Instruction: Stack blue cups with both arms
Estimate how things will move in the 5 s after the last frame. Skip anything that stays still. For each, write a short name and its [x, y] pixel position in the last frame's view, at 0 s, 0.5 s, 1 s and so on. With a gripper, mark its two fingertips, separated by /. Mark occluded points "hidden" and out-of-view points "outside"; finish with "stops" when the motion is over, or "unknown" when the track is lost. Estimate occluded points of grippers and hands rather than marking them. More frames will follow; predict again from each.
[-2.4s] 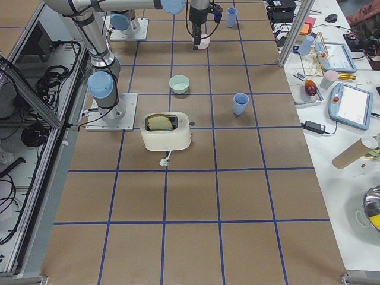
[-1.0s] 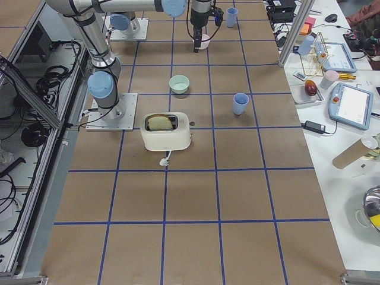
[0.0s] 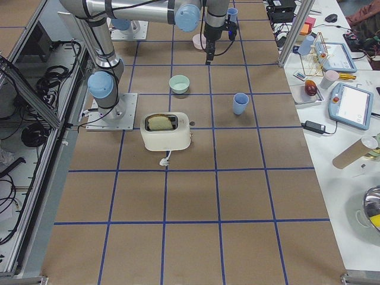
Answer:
blue cup: [240, 103] [240, 103] [240, 103] [239, 104] [238, 104] [237, 104] [236, 104] [237, 101] [238, 92] [238, 82] [238, 65]
blue cup: [232, 17] [232, 17] [232, 17] [232, 17] [232, 20] [234, 29] [236, 38] [235, 49] hidden hidden [240, 59]
right gripper: [208, 65]/[208, 60] [230, 82]/[229, 77] [250, 99]/[249, 93] [246, 107]/[245, 101] [243, 112]/[242, 106] [242, 110]/[242, 106] [241, 109]/[241, 106] [241, 105]/[241, 103] [242, 96]/[242, 94] [242, 86]/[242, 84] [240, 69]/[240, 66]
left gripper: outside outside [234, 18]/[233, 14] [233, 17]/[233, 14] [234, 20]/[234, 17] [235, 28]/[235, 26] [237, 37]/[237, 35] [238, 48]/[238, 46] [240, 50]/[240, 47] [242, 50]/[242, 46] outside

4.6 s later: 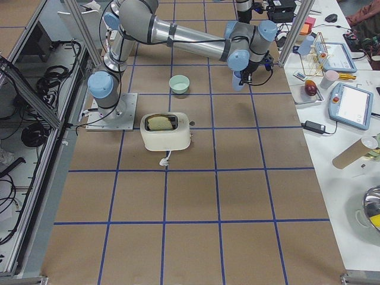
blue cup: [238, 81] [238, 63] [237, 53] [237, 43] [240, 43] [242, 44] [242, 45] [241, 48] [241, 52] stops
right gripper: [242, 85]/[242, 83] [240, 66]/[240, 64] [239, 56]/[239, 53] [238, 46]/[238, 44] [240, 47]/[240, 45] [242, 48]/[242, 46] [241, 49]/[241, 46] [241, 51]/[241, 47] [242, 53]/[242, 49] [241, 49]/[241, 45] [232, 50]/[232, 45]

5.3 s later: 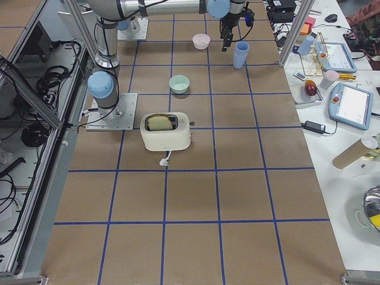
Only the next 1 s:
right gripper: [224, 51]/[224, 47] [216, 51]/[216, 47] [207, 51]/[207, 46]

